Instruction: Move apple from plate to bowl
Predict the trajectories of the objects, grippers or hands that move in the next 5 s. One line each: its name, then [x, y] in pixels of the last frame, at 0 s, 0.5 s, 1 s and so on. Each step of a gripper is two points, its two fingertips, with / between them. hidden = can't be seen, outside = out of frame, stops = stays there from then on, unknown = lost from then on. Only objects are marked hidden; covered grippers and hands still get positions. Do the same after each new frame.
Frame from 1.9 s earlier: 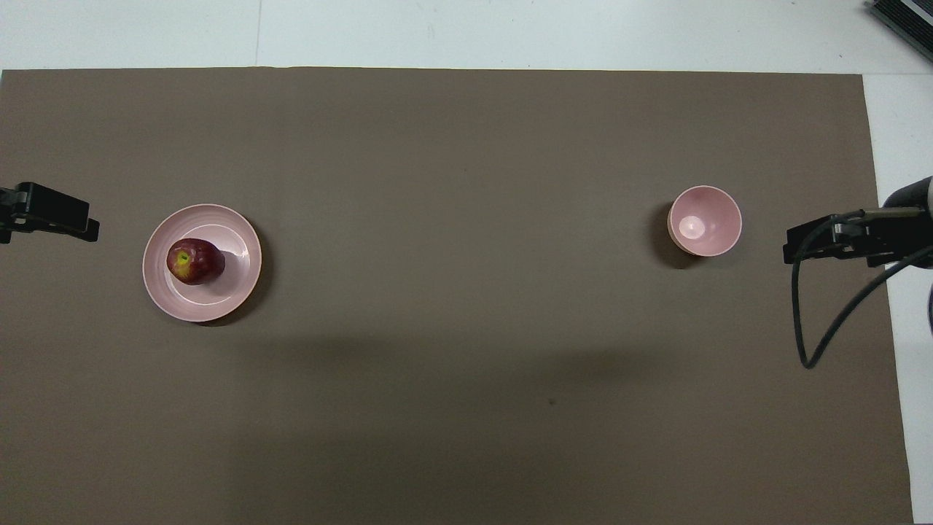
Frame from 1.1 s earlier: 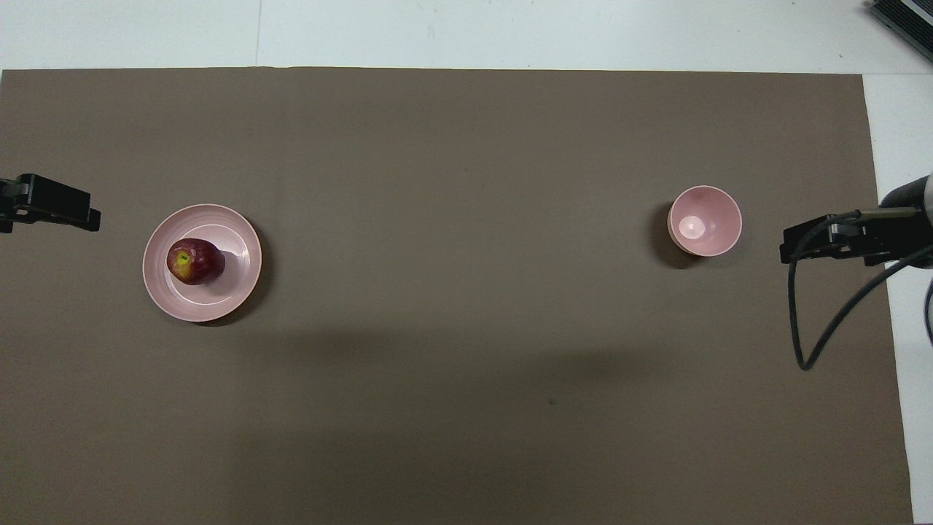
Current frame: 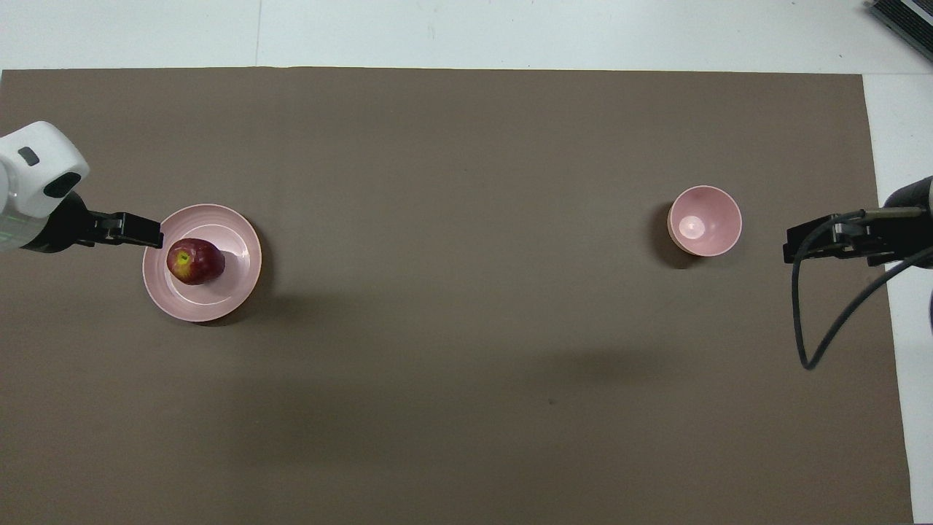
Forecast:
red apple: [195, 261] [195, 261] [195, 261] [195, 261] [194, 261] [195, 262] [200, 264] [195, 268] [169, 245] [240, 239] [350, 258]
robot's left gripper: [155, 241]/[90, 240] [190, 249]/[134, 247] [210, 250]/[157, 249] [205, 239]/[150, 239] [210, 253]/[157, 256] [211, 254]/[168, 258] [220, 267]/[175, 270] [196, 238]/[147, 244] [194, 223]/[144, 232] [266, 215]/[229, 248] [357, 231]/[325, 276]
robot's right gripper: [869, 256]/[790, 253] [869, 256]/[791, 253] [869, 256]/[791, 253] [870, 256]/[791, 253] [870, 256]/[791, 253] [870, 256]/[791, 253] [871, 261]/[792, 259] [817, 264]/[749, 259] [725, 265]/[680, 256] [624, 267]/[603, 272] [571, 264]/[559, 285]

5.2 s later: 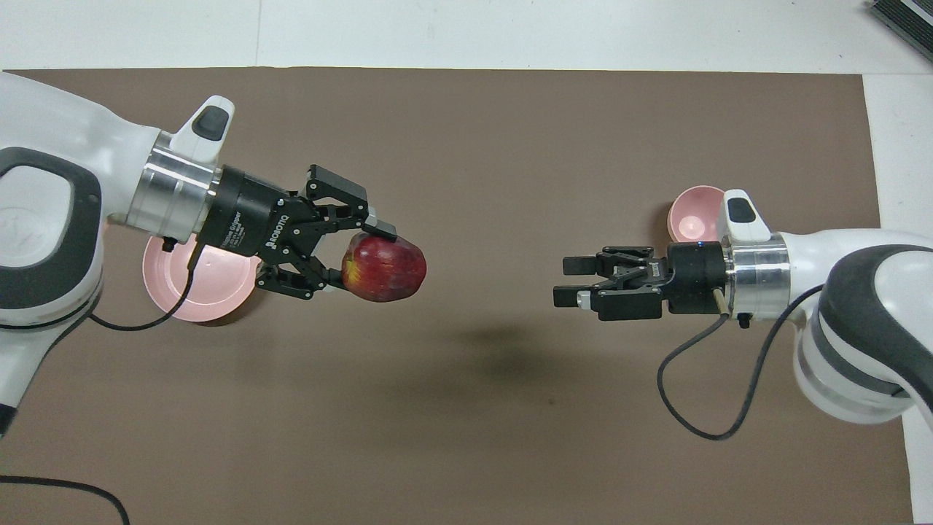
red apple: [383, 267] [469, 258] [532, 278] [554, 305] [557, 321] [555, 330] [554, 331] [566, 337] [594, 347] [630, 334] [680, 293]
robot's left gripper: [389, 237]/[357, 284] [477, 226]/[447, 277] [539, 242]/[509, 298] [564, 273]/[533, 328] [566, 297]/[533, 353] [564, 297]/[531, 353] [563, 297]/[530, 353] [565, 293]/[524, 361] [543, 283]/[501, 347] [468, 258]/[420, 304] [369, 217]/[318, 251]
robot's right gripper: [565, 266]/[556, 294] [552, 296]/[558, 328] [554, 299]/[566, 327] [543, 312]/[557, 334] [548, 311]/[563, 331] [542, 316]/[554, 337] [536, 319]/[546, 338] [548, 327]/[554, 348] [584, 336]/[576, 361] [642, 333]/[618, 356] [708, 283]/[665, 308]

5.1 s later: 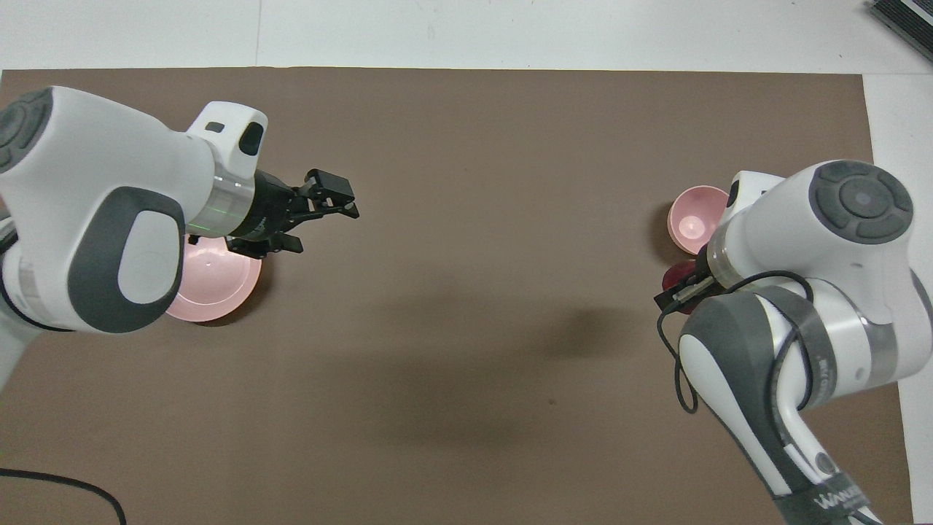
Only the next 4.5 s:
red apple: [690, 286] [717, 238] [720, 224] [717, 223] [712, 222] stops
robot's left gripper: [347, 210]/[296, 242] [247, 200]/[187, 211] [174, 207]/[105, 203] [135, 208]/[57, 201] [124, 203]/[44, 197] [114, 212]/[30, 206] [104, 239]/[19, 234] [90, 250]/[1, 244] [78, 251]/outside [79, 251]/outside
robot's right gripper: [715, 269]/[671, 295] [748, 214]/[706, 242] [739, 207]/[700, 234] [732, 201]/[694, 229] [736, 199]/[693, 229] [741, 193]/[694, 226] [754, 206]/[696, 225] [806, 210]/[734, 209] [841, 250]/[764, 249] [858, 267]/[783, 264]

